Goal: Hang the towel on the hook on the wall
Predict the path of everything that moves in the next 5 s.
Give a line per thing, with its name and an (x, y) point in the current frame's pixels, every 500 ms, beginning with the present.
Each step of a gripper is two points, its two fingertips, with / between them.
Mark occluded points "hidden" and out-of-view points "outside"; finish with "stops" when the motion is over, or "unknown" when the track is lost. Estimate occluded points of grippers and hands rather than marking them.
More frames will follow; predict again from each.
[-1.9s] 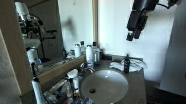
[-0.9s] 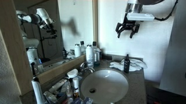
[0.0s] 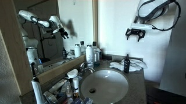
white hand towel: (129, 65) (129, 65) (129, 65) (129, 65) (129, 65) (129, 65) (129, 65) (129, 65) (128, 63) (129, 55) (131, 42)
gripper: (137, 41)/(127, 39) (137, 47)/(127, 45) (136, 52)/(127, 51) (137, 60)/(128, 58) (137, 61)/(127, 58) (135, 61)/(127, 58) (132, 61)/(125, 58) (130, 63)/(127, 62) (128, 59)/(127, 59) (131, 44)/(131, 44) (133, 23)/(132, 23)

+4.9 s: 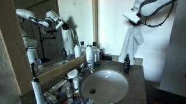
white hand towel: (131, 44) (133, 24) (130, 10) (125, 6) (125, 6) (125, 7) (126, 8) (127, 9) (128, 10) (129, 12) (130, 13)
gripper: (132, 26)/(132, 26) (135, 4)/(134, 3) outside outside outside outside outside outside outside outside outside

